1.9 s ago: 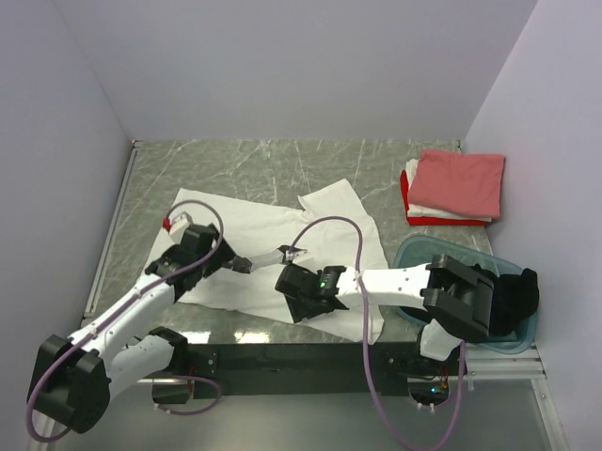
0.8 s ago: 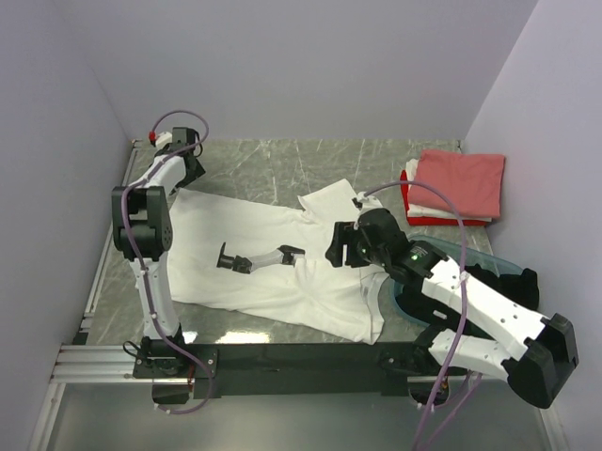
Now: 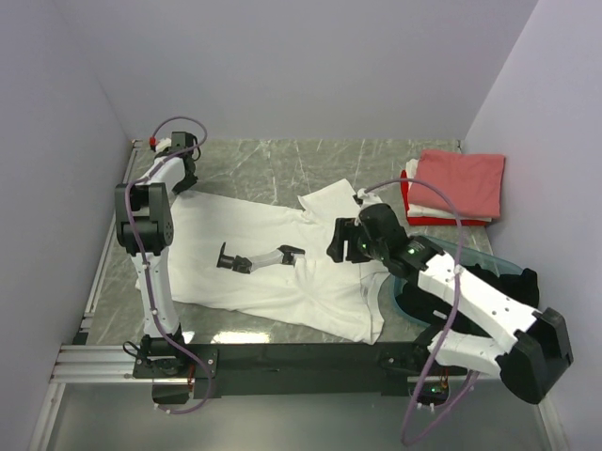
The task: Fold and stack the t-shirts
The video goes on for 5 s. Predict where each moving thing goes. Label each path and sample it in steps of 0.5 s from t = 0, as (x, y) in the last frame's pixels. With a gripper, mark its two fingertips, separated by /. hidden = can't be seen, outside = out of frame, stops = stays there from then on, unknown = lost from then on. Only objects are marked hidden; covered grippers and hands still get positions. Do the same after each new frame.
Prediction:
white t-shirt with robot print: (280, 257) (280, 257) (280, 257) (280, 257) (280, 257) (280, 258) (280, 260) (278, 264) (276, 272) (275, 277) (275, 279)
robot's left gripper: (177, 193)/(184, 189) (182, 191)/(182, 191) (187, 191)/(187, 191) (189, 193)/(189, 193) (190, 192)/(190, 192) (191, 192)/(191, 192) (185, 193)/(185, 193) (172, 205)/(172, 205) (162, 216)/(162, 216) (158, 225)/(158, 225) (153, 234)/(153, 234)
robot's right gripper: (328, 250)/(348, 249) (329, 205)/(349, 207) (333, 179)/(351, 182) (338, 185)/(355, 187) (343, 186)/(351, 187) (349, 192)/(349, 192) (359, 185)/(359, 185) (357, 220)/(357, 220) (360, 251)/(360, 251) (361, 272)/(361, 272) (363, 279)/(363, 279)

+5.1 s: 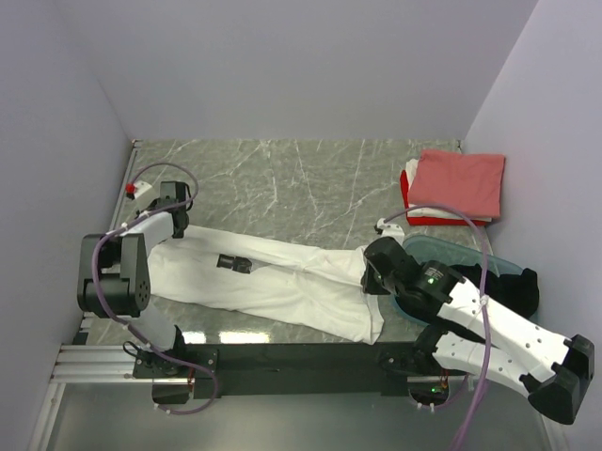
robot's left gripper: (153, 234)/(153, 234) (129, 248)/(148, 226) (145, 241)/(167, 219) (155, 245)/(178, 225) (157, 248)/(180, 229) stops
robot's right gripper: (363, 281)/(363, 281) (361, 288)/(361, 288) (341, 287)/(362, 285) (312, 261)/(331, 258) (306, 258)/(324, 255) (313, 261)/(320, 261) (316, 272)/(316, 272) (313, 293)/(316, 292) (300, 297)/(322, 292) (315, 271)/(336, 270) (317, 293)/(338, 290)

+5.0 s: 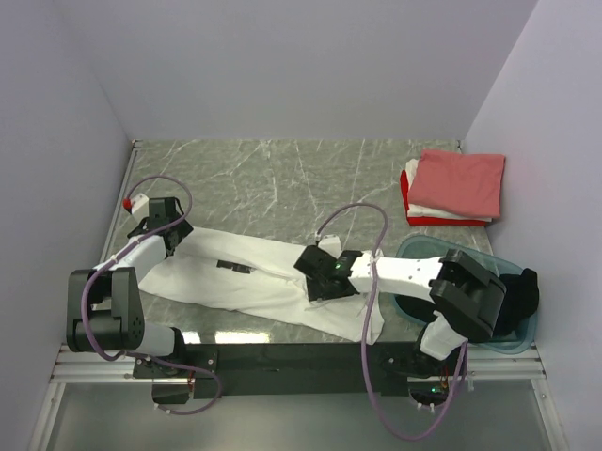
white t-shirt with robot print: (275, 280) (275, 281) (275, 282) (276, 282) (277, 282) (277, 281) (276, 281) (274, 280) (270, 275) (266, 268) (261, 264)
robot's left gripper: (158, 250)/(180, 231) (158, 250)/(180, 230) (158, 246)/(181, 226) (187, 234)/(212, 220) (190, 240)/(214, 226) (180, 250)/(205, 233) (198, 238)/(223, 224) (224, 247)/(249, 236) (225, 243)/(250, 231) (216, 252)/(241, 238) (217, 256)/(241, 241)
robot's right gripper: (316, 294)/(337, 292) (310, 316)/(331, 312) (300, 318)/(321, 313) (277, 278)/(299, 274) (269, 268)/(290, 263) (287, 266)/(308, 263) (321, 274)/(342, 275) (338, 274)/(359, 278) (338, 266)/(359, 271) (328, 231)/(347, 235) (317, 210)/(336, 213)

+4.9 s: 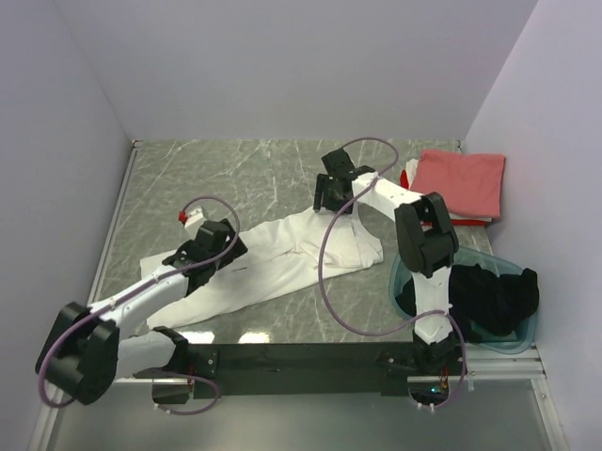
white t-shirt with robot print: (261, 264) (261, 263) (260, 261) (265, 258) (272, 260) (276, 260) (276, 261) (282, 261) (292, 260) stops
robot's left gripper: (217, 258)/(241, 243) (223, 265)/(248, 253) (229, 273)/(254, 262) (252, 284)/(276, 274) (277, 288)/(302, 280) (267, 284)/(293, 276) (256, 297)/(283, 289) (273, 294)/(298, 286) (312, 293)/(336, 285) (279, 227)/(302, 215) (278, 196)/(300, 185)
robot's right gripper: (317, 211)/(335, 214) (322, 239)/(341, 240) (323, 252)/(342, 253) (321, 220)/(338, 222) (318, 202)/(335, 204) (316, 212)/(335, 212) (310, 233)/(329, 233) (311, 214)/(329, 215) (309, 199)/(327, 200) (315, 210)/(330, 210) (313, 203)/(325, 204)

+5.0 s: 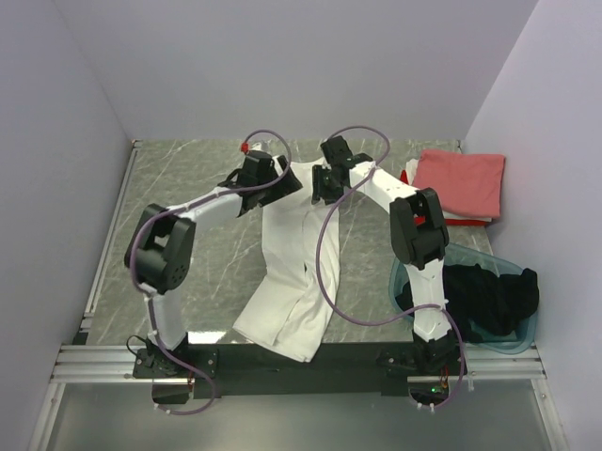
white t-shirt with robot print: (296, 259) (296, 259) (296, 259) (296, 259) (296, 259) (296, 259) (296, 259) (292, 256) (290, 252) stops
robot's left gripper: (279, 197)/(301, 186) (289, 192)/(311, 182) (293, 189)/(314, 180) (289, 186)/(309, 176) (287, 184)/(308, 175) (284, 186)/(305, 176) (281, 189)/(302, 178) (277, 176)/(296, 164) (274, 165)/(292, 152) (262, 144)/(284, 133) (246, 209)/(273, 199)
robot's right gripper: (313, 203)/(325, 203) (313, 201)/(324, 202) (316, 204)/(321, 205) (322, 209)/(322, 209) (326, 214)/(336, 215) (318, 191)/(329, 193) (312, 199)/(321, 201) (306, 191)/(316, 193) (302, 187)/(317, 190) (304, 184)/(323, 184) (306, 295)/(319, 290)

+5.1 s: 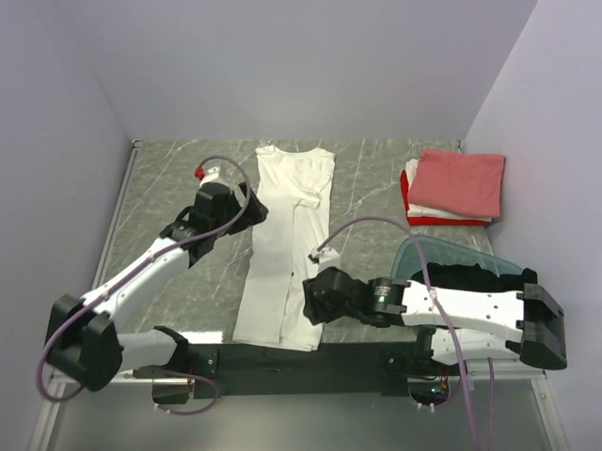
robot's left gripper: (238, 220)/(266, 210) (226, 237)/(254, 225) (225, 236)/(253, 224) (224, 238)/(252, 226) (225, 238)/(253, 226) (225, 238)/(253, 226) (225, 239)/(253, 227) (227, 240)/(255, 229) (229, 242)/(256, 231) (229, 242)/(257, 231) (221, 258)/(249, 246)
robot's right gripper: (304, 311)/(316, 306) (274, 333)/(285, 326) (280, 330)/(292, 323) (284, 333)/(296, 327) (280, 337)/(292, 331) (283, 334)/(289, 331) (288, 332)/(288, 332) (287, 333)/(290, 331) (286, 330)/(286, 330) (289, 340)/(289, 340) (281, 345)/(296, 334)

